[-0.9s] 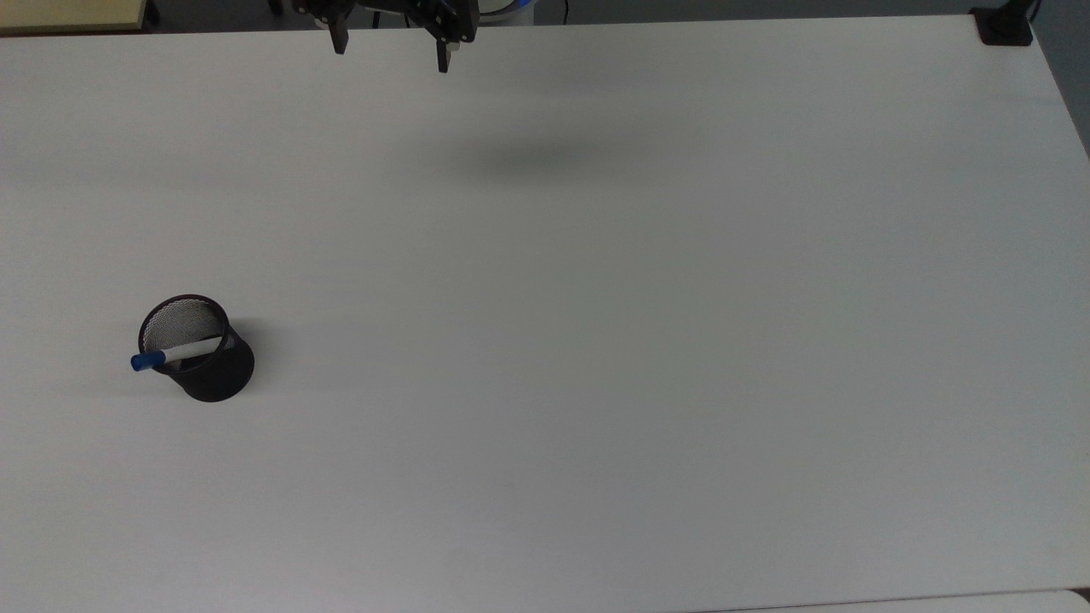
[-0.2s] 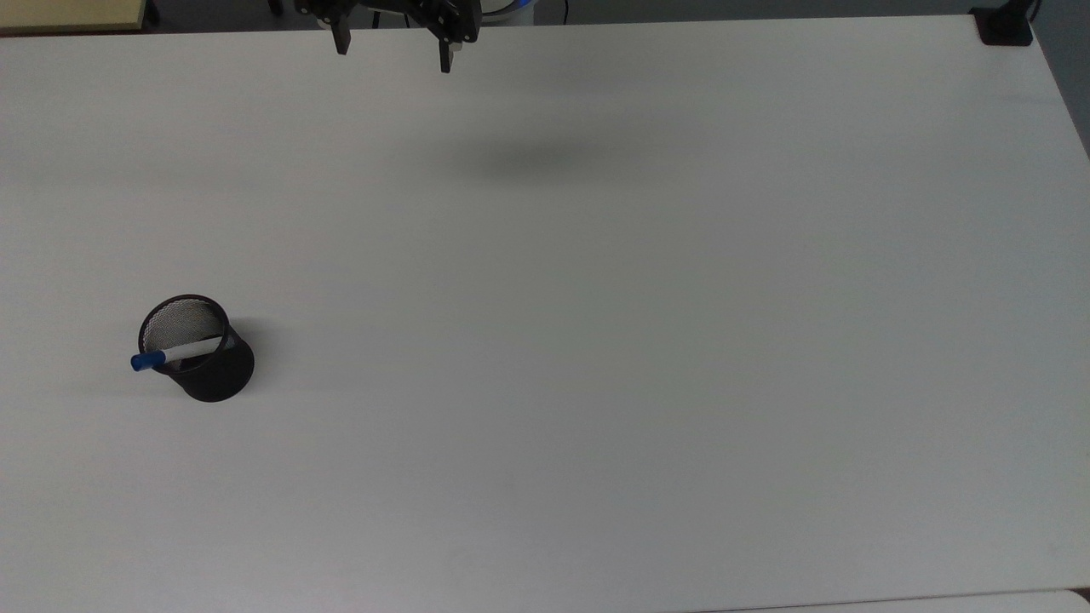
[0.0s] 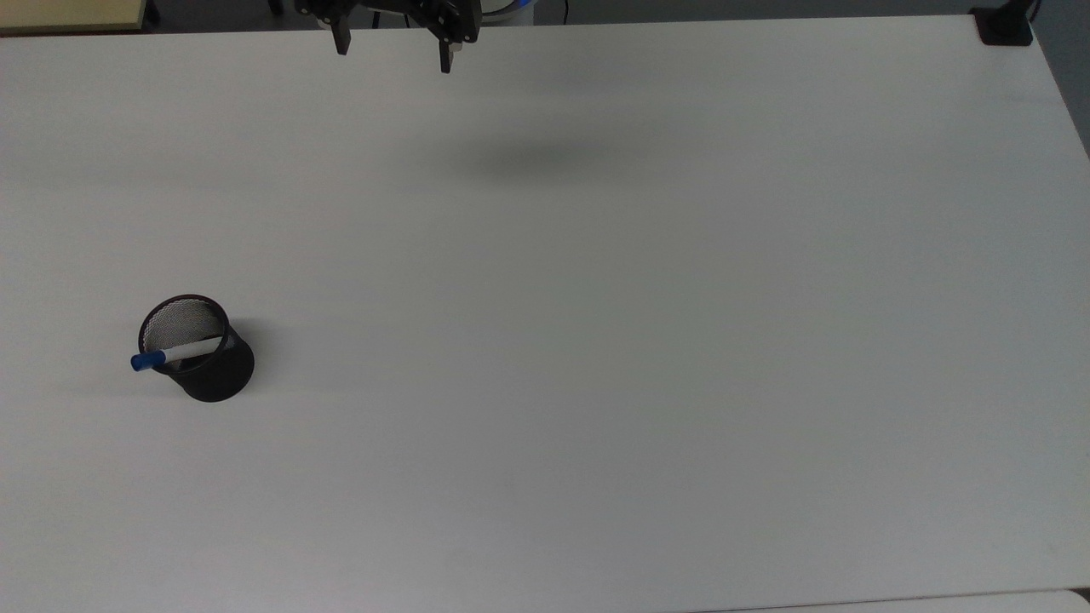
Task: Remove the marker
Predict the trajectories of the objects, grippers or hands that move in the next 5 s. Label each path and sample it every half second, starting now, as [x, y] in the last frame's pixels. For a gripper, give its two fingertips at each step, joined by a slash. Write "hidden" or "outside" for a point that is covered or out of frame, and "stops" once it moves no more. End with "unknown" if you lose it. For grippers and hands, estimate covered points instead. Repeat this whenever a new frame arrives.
white marker with blue cap: [184, 352] [184, 352] [184, 352] [184, 352] [184, 352] [184, 352] [184, 352] [178, 347] [166, 347] [153, 304] [265, 290]
gripper: [348, 49]/[443, 65] [321, 74]/[417, 93] [232, 148]/[323, 174] [136, 246]/[220, 279] [89, 308]/[168, 343] [89, 328]/[160, 362] [99, 351]/[160, 383] [128, 375]/[141, 382] [113, 375]/[126, 382] [55, 321]/[69, 329] [220, 326]/[235, 332]

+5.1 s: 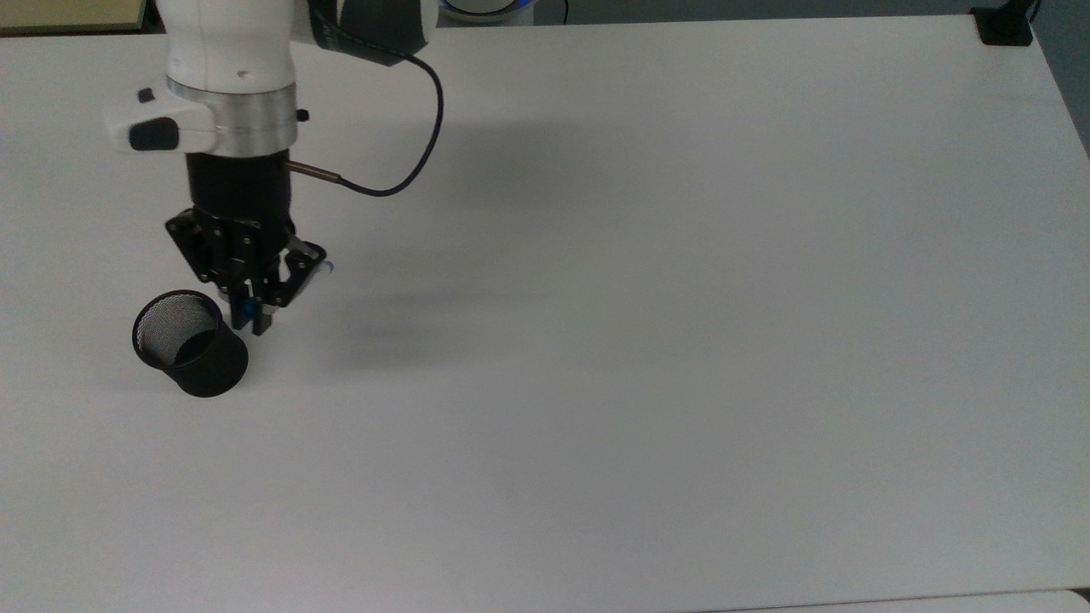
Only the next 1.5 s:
white marker with blue cap: [286, 289] [400, 285] [418, 320] [394, 330]
gripper: [245, 327]/[261, 332] [382, 330]/[397, 331] [402, 353]/[422, 353] [358, 321]/[441, 322]

